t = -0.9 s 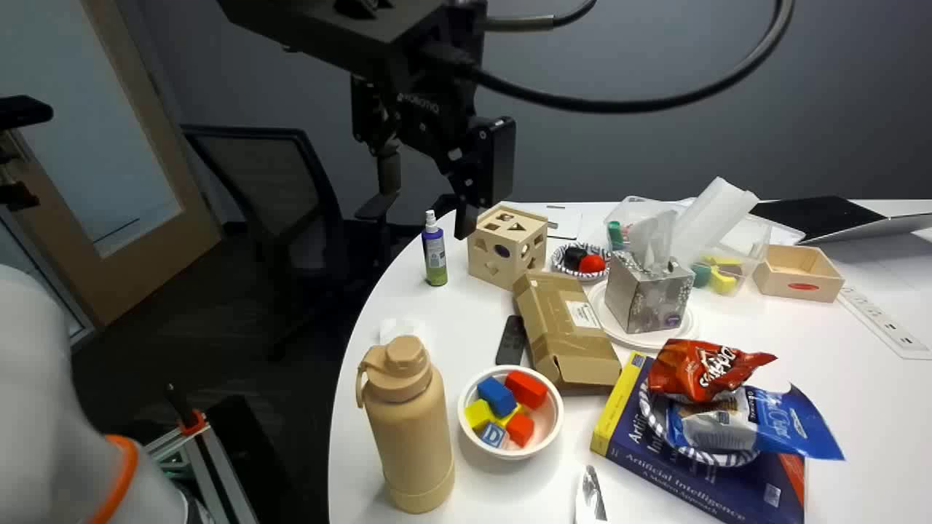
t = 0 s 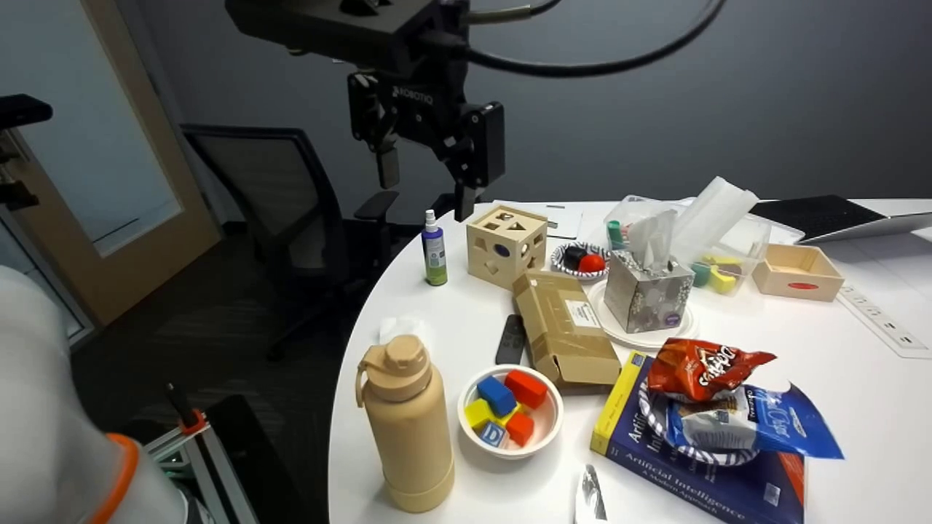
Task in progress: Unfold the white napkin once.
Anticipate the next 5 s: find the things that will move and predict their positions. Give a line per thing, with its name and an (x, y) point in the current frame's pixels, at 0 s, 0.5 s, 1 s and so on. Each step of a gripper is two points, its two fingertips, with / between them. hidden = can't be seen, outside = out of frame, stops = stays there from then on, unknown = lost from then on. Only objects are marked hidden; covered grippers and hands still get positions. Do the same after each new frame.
gripper: (464, 219)/(395, 190) (417, 227)/(360, 220) (394, 260)/(348, 259) (408, 290)/(365, 290) (410, 305)/(370, 307) (407, 321)/(368, 324) (407, 327)/(369, 330) (410, 329)/(373, 333) (420, 329)/(384, 334) (422, 328)/(387, 334) (412, 324)/(377, 330)

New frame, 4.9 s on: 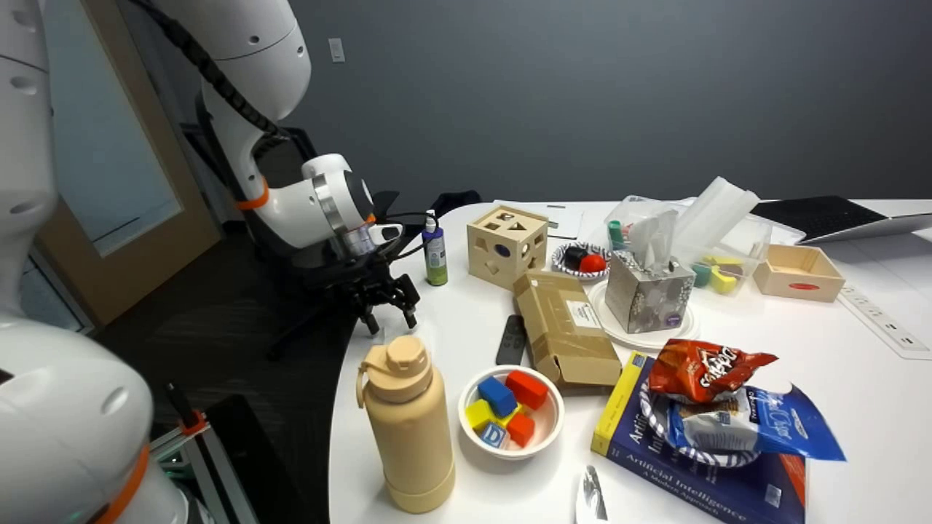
white napkin: (405, 338) (405, 338) (405, 338) (409, 338) (417, 338) (425, 338) (430, 338) (435, 337) (440, 335) (448, 336) (460, 342)
gripper: (413, 324)/(378, 331) (411, 325)/(377, 333) (415, 329)/(382, 339) (423, 327)/(390, 339) (432, 322)/(400, 335) (441, 318)/(410, 331) (449, 312)/(419, 326) (454, 309)/(425, 323) (468, 296)/(439, 312) (494, 290)/(465, 308) (508, 298)/(476, 309)

